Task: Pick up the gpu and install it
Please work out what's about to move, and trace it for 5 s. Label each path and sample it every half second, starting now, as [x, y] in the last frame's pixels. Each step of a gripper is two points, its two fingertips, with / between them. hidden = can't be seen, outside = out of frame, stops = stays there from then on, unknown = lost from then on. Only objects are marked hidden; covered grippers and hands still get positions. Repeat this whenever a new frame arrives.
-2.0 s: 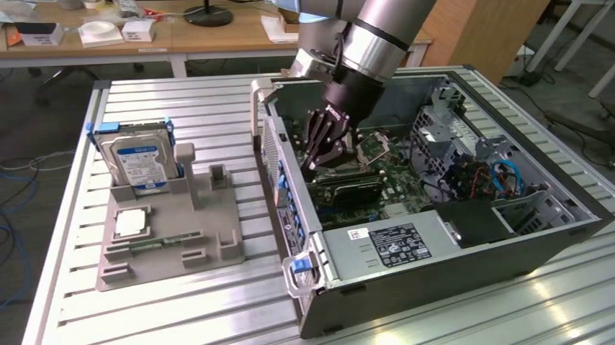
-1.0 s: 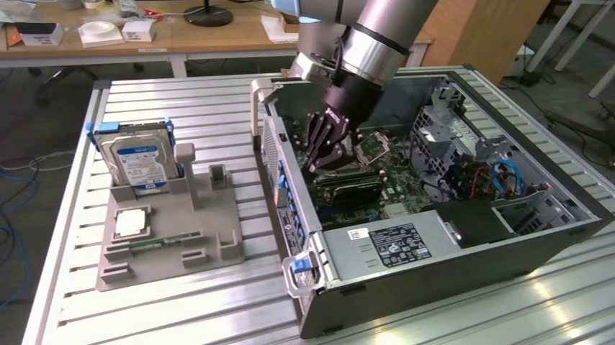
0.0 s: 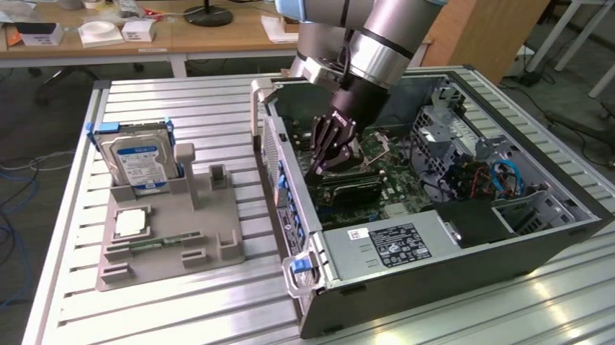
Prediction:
gripper: [312, 185]/[312, 185] [313, 187]/[313, 187] [314, 190]/[314, 190] [314, 193]/[314, 193] [313, 196]/[313, 196] [309, 197]/[309, 197] [308, 197]/[308, 197] [307, 196]/[307, 196] [307, 196]/[307, 196] [308, 198]/[308, 198] [312, 197]/[312, 197]

